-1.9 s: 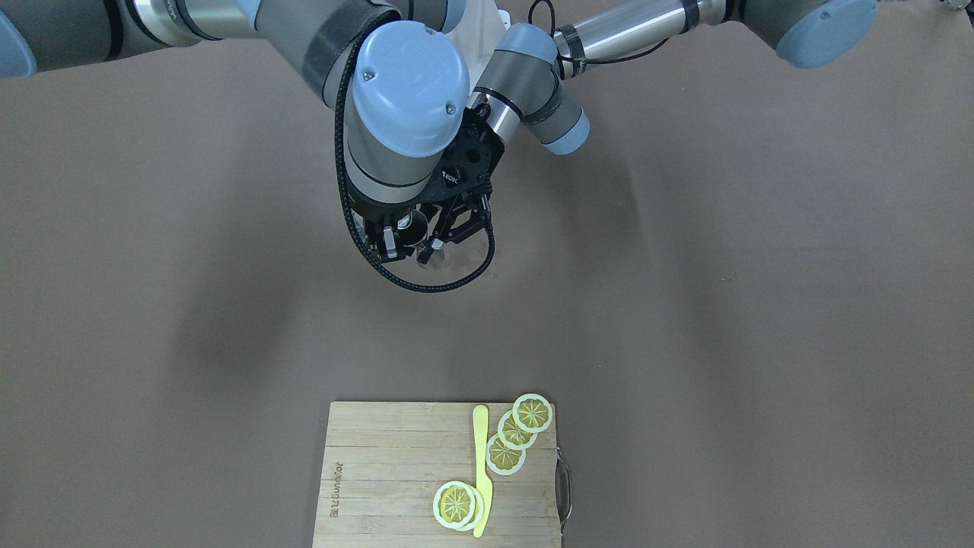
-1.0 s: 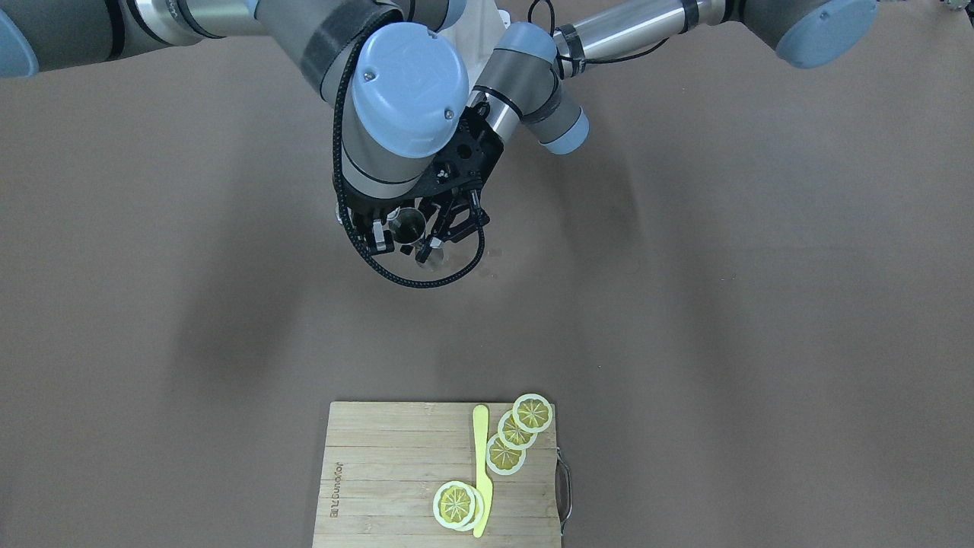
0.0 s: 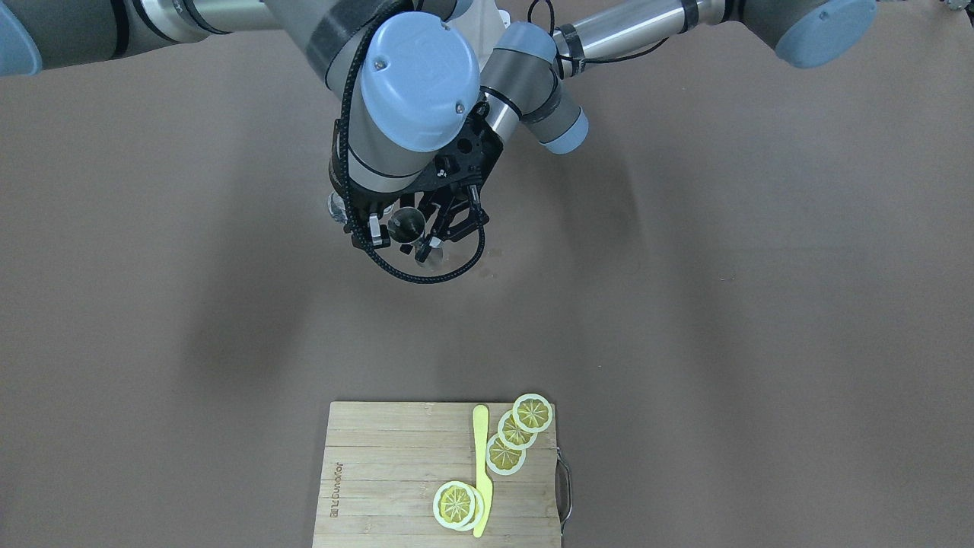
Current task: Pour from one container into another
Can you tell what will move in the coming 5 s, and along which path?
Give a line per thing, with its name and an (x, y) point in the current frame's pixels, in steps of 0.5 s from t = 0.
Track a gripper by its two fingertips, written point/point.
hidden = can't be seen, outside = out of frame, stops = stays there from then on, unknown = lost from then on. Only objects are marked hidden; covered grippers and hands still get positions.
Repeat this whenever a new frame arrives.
small clear glass cup: (352, 210) (351, 211) (350, 211) (350, 223) (308, 222) (264, 220) (220, 218) (187, 239) (155, 262) (129, 282) (116, 297)
metal double-cone jigger: (417, 237) (417, 237) (417, 237) (416, 237) (431, 236) (447, 234) (463, 231) (518, 239) (575, 247) (640, 259) (694, 266)
robot's left gripper: (417, 264)/(405, 257) (417, 264)/(405, 257) (417, 264)/(405, 257) (417, 263)/(405, 257) (422, 263)/(410, 256) (439, 261)/(428, 255) (461, 258)/(449, 251) (501, 260)/(488, 254) (567, 272)/(555, 266) (645, 285)/(633, 279) (705, 298)/(692, 295)
robot's right gripper: (342, 193)/(351, 230) (340, 194)/(349, 231) (343, 202)/(352, 238) (338, 214)/(348, 250) (286, 213)/(295, 249) (236, 211)/(242, 245) (220, 226)/(224, 257) (190, 230)/(192, 259) (160, 264)/(157, 292) (148, 285)/(140, 314) (136, 297)/(126, 325)

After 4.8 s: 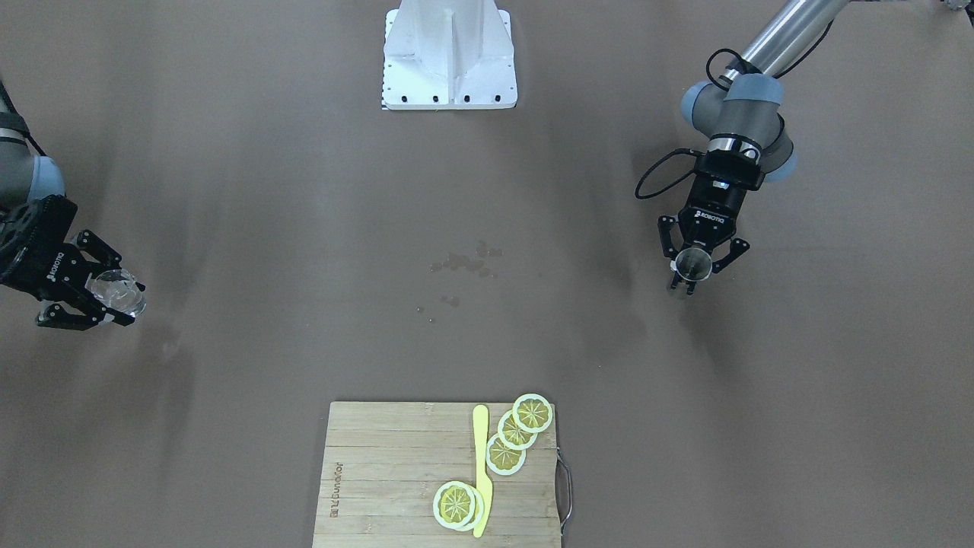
small clear glass cup: (117, 294) (114, 303) (111, 312) (117, 320) (132, 326) (140, 329) stops
metal double-cone jigger: (689, 269) (702, 261) (715, 252) (730, 237) (748, 215) (760, 208) (768, 211) (761, 212) (755, 212) stops
robot's left gripper: (685, 295)/(673, 291) (734, 300)/(720, 297) (737, 285)/(723, 283) (722, 253)/(709, 252) (748, 230)/(735, 230) (772, 224)/(760, 224) (775, 229)/(763, 229) (766, 229)/(754, 230) (762, 229)/(750, 230) (756, 230)/(744, 230) (754, 230)/(742, 230)
robot's right gripper: (140, 294)/(131, 322) (131, 304)/(121, 331) (129, 308)/(118, 335) (140, 320)/(129, 348) (157, 324)/(147, 353) (158, 324)/(148, 352) (158, 324)/(148, 353) (160, 324)/(149, 352) (162, 320)/(149, 355) (162, 310)/(143, 363) (157, 310)/(136, 366)

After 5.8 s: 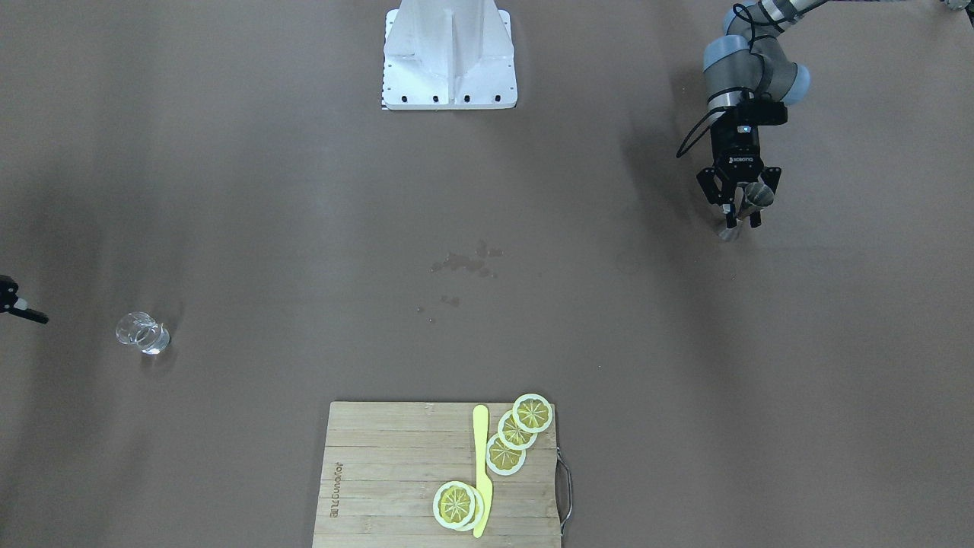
robot's left gripper: (754, 228)/(735, 229) (767, 222)/(726, 223) (778, 196)/(726, 197) (782, 160)/(728, 158) (786, 146)/(731, 142) (791, 147)/(736, 141) (790, 156)/(737, 149) (782, 170)/(726, 149) (804, 185)/(749, 159) (885, 219)/(830, 201) (918, 217)/(872, 212)
robot's right gripper: (47, 323)/(4, 388) outside outside outside outside outside stops

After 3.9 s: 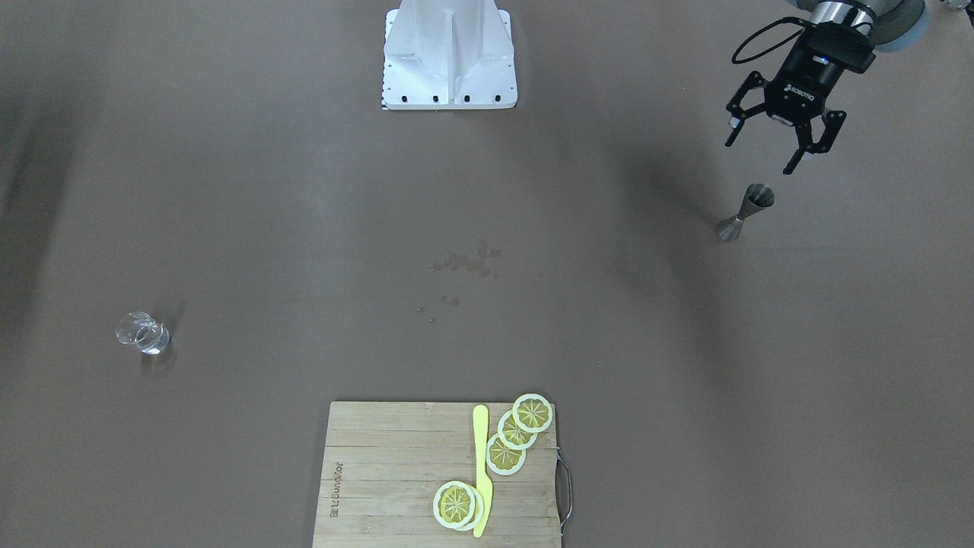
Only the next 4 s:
robot's left gripper: (789, 178)/(735, 151) (863, 212)/(806, 191) (913, 220)/(866, 212) (952, 212)/(901, 205) outside/(938, 189) outside/(948, 186) outside/(953, 184) outside/(954, 182) outside/(959, 189)

